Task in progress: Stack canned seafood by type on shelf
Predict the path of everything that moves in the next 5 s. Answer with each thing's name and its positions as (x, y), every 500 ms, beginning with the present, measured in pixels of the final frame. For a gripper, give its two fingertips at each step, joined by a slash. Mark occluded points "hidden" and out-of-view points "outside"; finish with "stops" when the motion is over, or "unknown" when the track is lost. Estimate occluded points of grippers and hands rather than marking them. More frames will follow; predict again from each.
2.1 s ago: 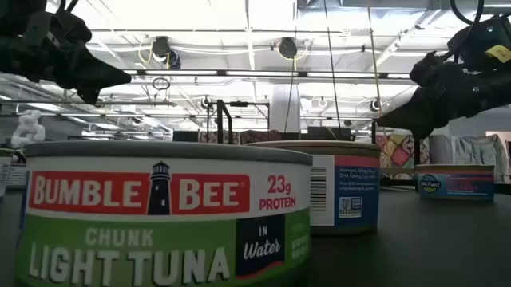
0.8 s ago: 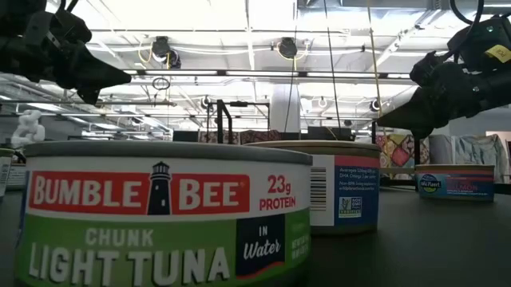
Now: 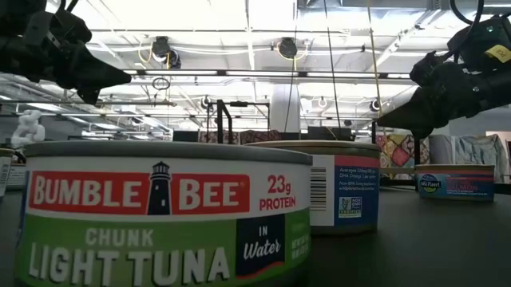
left gripper: (130, 79)/(128, 76) (130, 79)/(128, 76) (131, 58)/(129, 55) (132, 38)/(130, 33) (144, 21)/(143, 16) (191, 5)/(189, 0) (215, 1)/(212, 0) (216, 6)/(214, 0) (213, 17)/(212, 11) (217, 26)/(216, 22) (217, 25)/(216, 21)
right gripper: (377, 123)/(377, 120) (377, 123)/(377, 120) (373, 94)/(374, 90) (370, 65)/(371, 61) (374, 52)/(375, 43) (425, 101)/(420, 99) (445, 99)/(440, 96) (473, 121)/(463, 119) (465, 123)/(456, 120) (458, 124)/(451, 122) (469, 128)/(459, 123)

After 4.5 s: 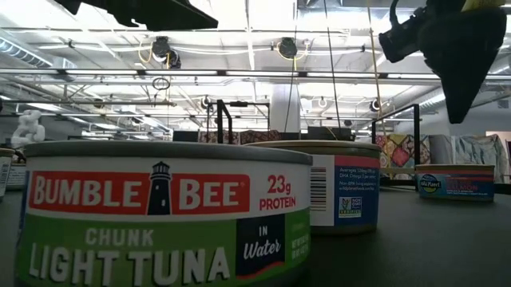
blue and pink salmon can: (455, 183) (455, 183) (455, 183) (452, 183) (449, 183) (442, 181) (425, 174) (396, 160) (341, 121) (335, 135) hidden
left gripper: (217, 26)/(216, 22) (217, 25)/(216, 21) (216, 25)/(216, 20) (216, 25)/(216, 20) (216, 25)/(216, 20) (216, 25)/(216, 20) (216, 25)/(216, 21) (216, 26)/(216, 21) (216, 26)/(216, 21) (216, 33)/(215, 28) (216, 40)/(215, 35)
right gripper: (458, 124)/(451, 122) (469, 128)/(459, 123) (477, 135)/(464, 127) (474, 151)/(462, 142) (470, 167)/(460, 156) (461, 176)/(452, 165) (436, 165)/(431, 157) (403, 149)/(398, 143) (346, 108)/(343, 104) (334, 127)/(331, 123) (337, 147)/(333, 144)

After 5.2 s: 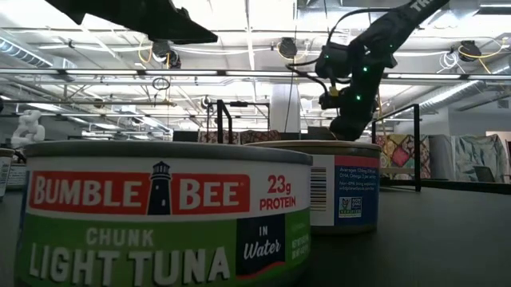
left gripper: (217, 41)/(216, 36) (220, 37)/(217, 30) (220, 37)/(217, 30) (218, 37)/(215, 27) (217, 37)/(213, 24) (200, 11)/(193, 6) outside outside (197, 23)/(190, 12) (194, 30)/(188, 17) (192, 37)/(185, 23)
right gripper: (338, 155)/(335, 152) (335, 159)/(331, 156) (335, 158)/(329, 155) (325, 137)/(320, 133) (314, 115)/(311, 111) (358, 76)/(353, 71) (385, 28)/(379, 21) (362, 42)/(349, 36) (329, 88)/(310, 81) (313, 131)/(296, 122) (303, 166)/(287, 155)

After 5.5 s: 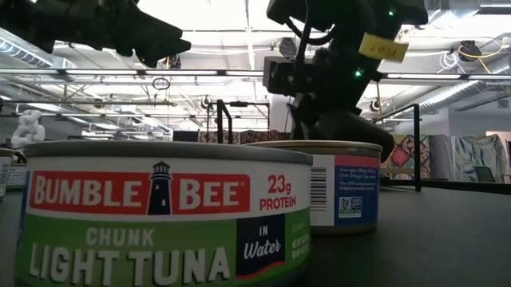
blue and pink salmon can: hidden hidden hidden (331, 145) (345, 127) (359, 143) hidden hidden hidden hidden hidden
right gripper: (307, 179)/(292, 167) (308, 176)/(299, 168) (317, 159)/(312, 153) (331, 138)/(326, 133) (347, 116)/(344, 111) (359, 136)/(356, 131) (360, 151)/(357, 146) (358, 157)/(355, 153) (355, 145)/(351, 141) (371, 128)/(367, 123) (408, 108)/(404, 102)

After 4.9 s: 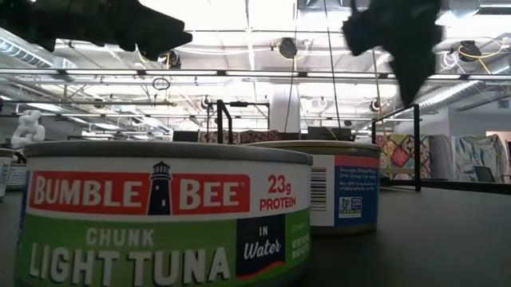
blue and pink salmon can: hidden hidden hidden hidden hidden hidden (504, 177) (480, 177) (476, 180) stops
right gripper: (408, 108)/(404, 102) outside outside outside outside outside (508, 158)/(503, 152) (482, 159)/(476, 153) (489, 165)/(482, 157) (505, 172)/(497, 162) (497, 169)/(491, 159)

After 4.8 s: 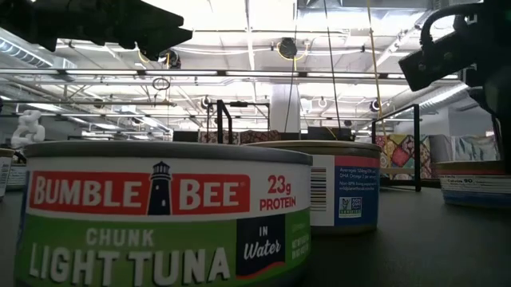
blue and pink salmon can: (481, 185) (469, 178) (455, 171) (417, 170) (405, 170) (384, 169) (363, 169) (357, 182) stops
left gripper: (192, 34)/(184, 19) (192, 34)/(184, 19) (192, 34)/(184, 19) (192, 35)/(183, 20) (192, 35)/(183, 19) (192, 35)/(183, 20) (192, 35)/(183, 20) (196, 45)/(189, 32) (202, 58)/(197, 48) (207, 67)/(203, 57) (216, 82)/(214, 76)
right gripper: (509, 175)/(505, 164) (476, 160)/(471, 152) (456, 153)/(451, 146) (420, 153)/(416, 146) (407, 151)/(403, 145) (384, 150)/(381, 143) (361, 148)/(358, 142) (347, 152)/(343, 146) (355, 151)/(350, 145) (363, 164)/(355, 157) (370, 180)/(357, 172)

